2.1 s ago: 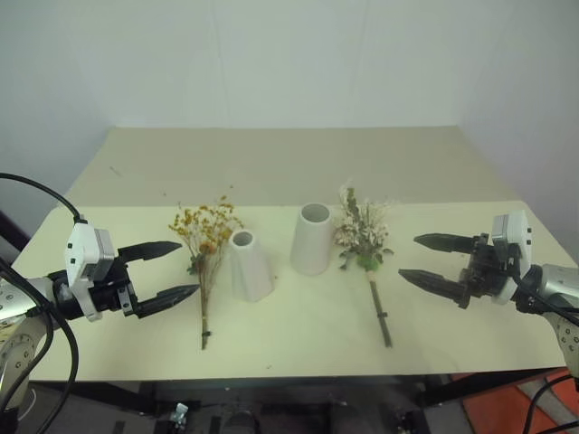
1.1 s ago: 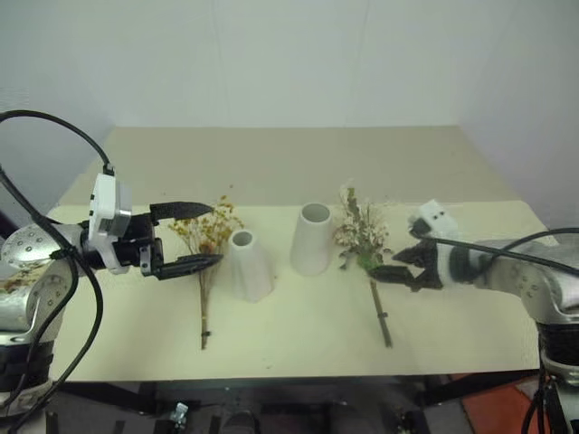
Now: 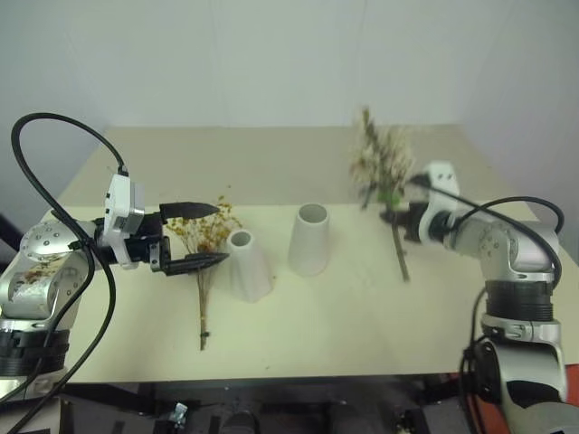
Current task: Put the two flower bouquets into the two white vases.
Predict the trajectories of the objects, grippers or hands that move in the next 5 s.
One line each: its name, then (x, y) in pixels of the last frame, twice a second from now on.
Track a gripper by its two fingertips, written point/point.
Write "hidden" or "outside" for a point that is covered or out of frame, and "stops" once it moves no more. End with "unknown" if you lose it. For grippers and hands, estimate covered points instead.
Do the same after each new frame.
pink and white flower bouquet: (385, 181) (375, 72) (335, 79) (319, 98) (312, 122) (301, 146) (299, 149) (301, 148) (304, 148) stops
yellow flower bouquet: (205, 260) (203, 261) (199, 262) (199, 262) (199, 262) (199, 262) (199, 262) (200, 260) (202, 258) (203, 211) (195, 90)
left gripper: (220, 209)/(229, 255) (239, 188)/(250, 227) (240, 182)/(252, 218) (235, 170)/(248, 206) (232, 166)/(245, 203) (214, 184)/(231, 217) (196, 208)/(216, 235) (198, 239)/(212, 257) (200, 270)/(207, 279) (196, 237)/(201, 243) (207, 145)/(212, 148)
right gripper: (385, 212)/(380, 216) (354, 116)/(347, 118) (312, 120)/(306, 123) (306, 143)/(292, 149) (316, 165)/(284, 178) (343, 185)/(318, 208) (369, 206)/(353, 239) (363, 215)/(352, 252) (358, 223)/(351, 265) (353, 225)/(349, 265) (344, 221)/(340, 257)

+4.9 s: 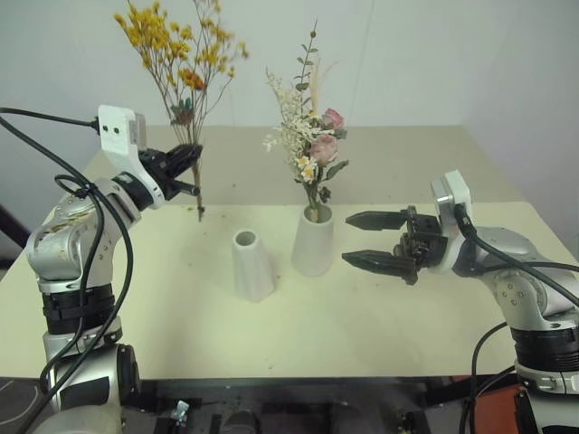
yellow flower bouquet: (187, 90) (228, 88) (230, 96) (226, 102) (224, 109) (225, 126) (226, 142) (232, 149) (228, 173) (230, 190) (232, 193)
left gripper: (196, 145)/(202, 148) (250, 145)/(254, 149) (253, 154)/(257, 158) (249, 160)/(254, 164) (248, 166)/(252, 171) (247, 180)/(252, 185) (245, 194)/(251, 199) (250, 198)/(256, 202) (246, 201)/(258, 213) (208, 225)/(231, 246) (173, 227)/(199, 255)
right gripper: (345, 220)/(341, 256) (341, 226)/(337, 263) (341, 226)/(336, 263) (340, 226)/(336, 263) (340, 226)/(336, 263) (340, 226)/(335, 264) (340, 227)/(335, 264) (341, 228)/(335, 265) (341, 229)/(335, 265) (340, 228)/(334, 264) (356, 226)/(348, 262)

